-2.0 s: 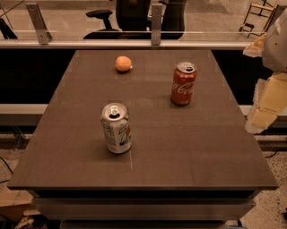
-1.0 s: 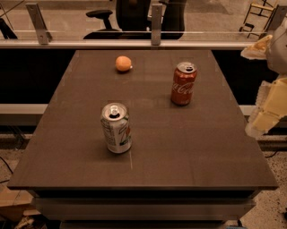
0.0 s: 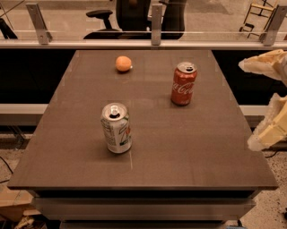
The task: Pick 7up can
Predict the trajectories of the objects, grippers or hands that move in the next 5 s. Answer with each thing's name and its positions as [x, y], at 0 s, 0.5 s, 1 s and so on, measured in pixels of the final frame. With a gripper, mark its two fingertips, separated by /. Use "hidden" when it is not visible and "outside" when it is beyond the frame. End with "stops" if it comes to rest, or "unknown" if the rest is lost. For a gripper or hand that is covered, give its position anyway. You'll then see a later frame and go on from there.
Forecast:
robot gripper: [240, 65]/[252, 146] [229, 76]/[237, 156] [223, 83]/[226, 165] [217, 85]/[212, 168] [211, 83]/[204, 164] [206, 81]/[199, 160] [199, 81]/[193, 158] [194, 87]/[187, 165] [184, 92]/[178, 169] [172, 96]/[167, 171] [161, 99]/[158, 171]

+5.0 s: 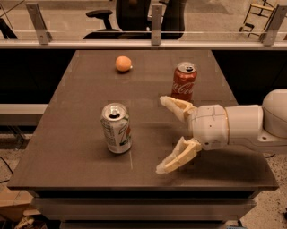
silver 7up can: [117, 128] [117, 128] [117, 128] [117, 128] [117, 128] [117, 128] [114, 131] [116, 130] [124, 129] [129, 125] [131, 116]
robot gripper: [161, 99]/[158, 171] [157, 99]/[154, 172] [148, 100]/[147, 173] [138, 101]/[139, 173] [131, 101]/[133, 173] [122, 106]/[120, 162] [116, 114]/[113, 146] [118, 113]/[115, 145] [126, 112]/[122, 144] [132, 108]/[128, 140] [134, 99]/[130, 131]

